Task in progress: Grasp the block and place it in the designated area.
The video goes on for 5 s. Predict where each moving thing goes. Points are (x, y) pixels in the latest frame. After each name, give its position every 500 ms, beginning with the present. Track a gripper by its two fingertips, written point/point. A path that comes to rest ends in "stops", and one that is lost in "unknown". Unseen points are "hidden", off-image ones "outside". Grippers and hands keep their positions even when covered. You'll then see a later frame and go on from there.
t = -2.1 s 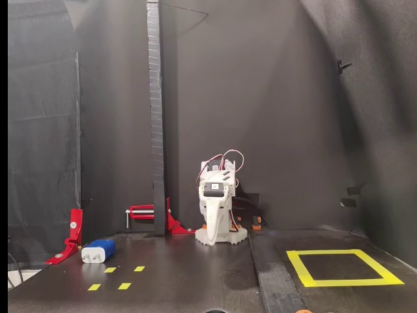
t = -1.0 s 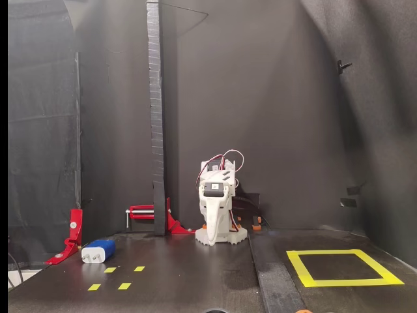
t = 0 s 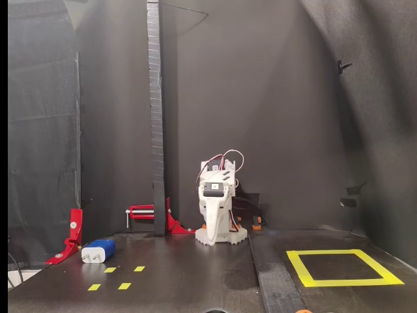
gripper: (213, 248)/(213, 248) (210, 212)/(210, 212) (208, 184)/(208, 184) (152, 190)/(152, 190) (114, 184)/(114, 184) (109, 184)/(109, 184) (109, 181)/(109, 181) (114, 187)/(114, 187) (102, 196)/(102, 196) (97, 203)/(97, 203) (95, 206)/(95, 206)

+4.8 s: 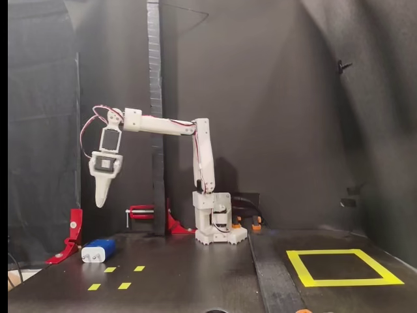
blue and white charger block: (98, 251) (98, 251) (98, 251) (98, 251) (98, 251) (98, 251) (98, 251) (98, 251) (94, 251) stops
gripper: (97, 205)/(97, 205) (93, 207)/(93, 207) (94, 207)/(94, 207) (89, 204)/(128, 214) (88, 208)/(134, 218) (82, 237)/(128, 249) (82, 247)/(128, 258) (83, 254)/(122, 263) (86, 259)/(112, 264) (86, 260)/(108, 265) (89, 258)/(110, 262)

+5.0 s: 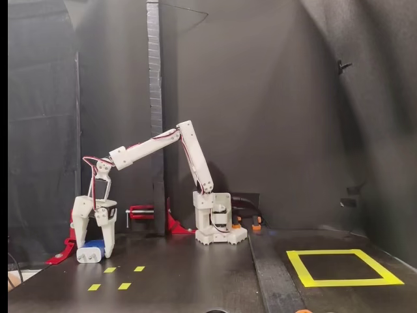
blue and white charger block: (92, 251) (106, 243) (108, 228) (110, 212) (113, 214) (150, 222) (231, 224) (286, 222) (320, 218) (324, 217) (321, 232)
gripper: (89, 258)/(110, 262) (94, 244)/(116, 245) (95, 223)/(117, 226) (100, 210)/(123, 212) (103, 217)/(126, 220) (140, 227)/(168, 230) (217, 233)/(249, 233) (278, 234)/(310, 233) (306, 224)/(335, 223) (309, 221)/(337, 221) (305, 235)/(331, 236)

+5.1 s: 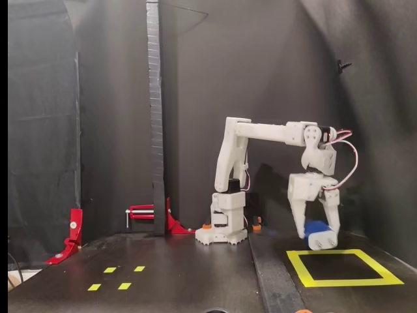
blue and white charger block: (320, 235) (323, 254) (324, 258) stops
gripper: (305, 239)/(331, 240) (308, 260)/(335, 262) (307, 267)/(333, 270) (305, 262)/(351, 266) (304, 260)/(353, 265) (301, 231)/(352, 232) (298, 214)/(349, 212) (298, 220)/(315, 219) (298, 218)/(298, 218) (301, 217)/(301, 217) (297, 219)/(297, 219)

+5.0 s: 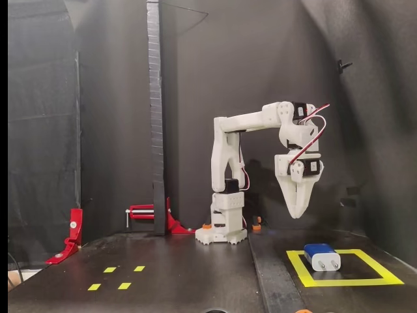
gripper: (297, 219)/(297, 219) (251, 231)/(251, 231) (204, 234)/(204, 234) (188, 199)/(188, 199) (192, 183)/(192, 183) (202, 199)/(202, 199) (208, 233)/(208, 233) (213, 248)/(213, 248) stops

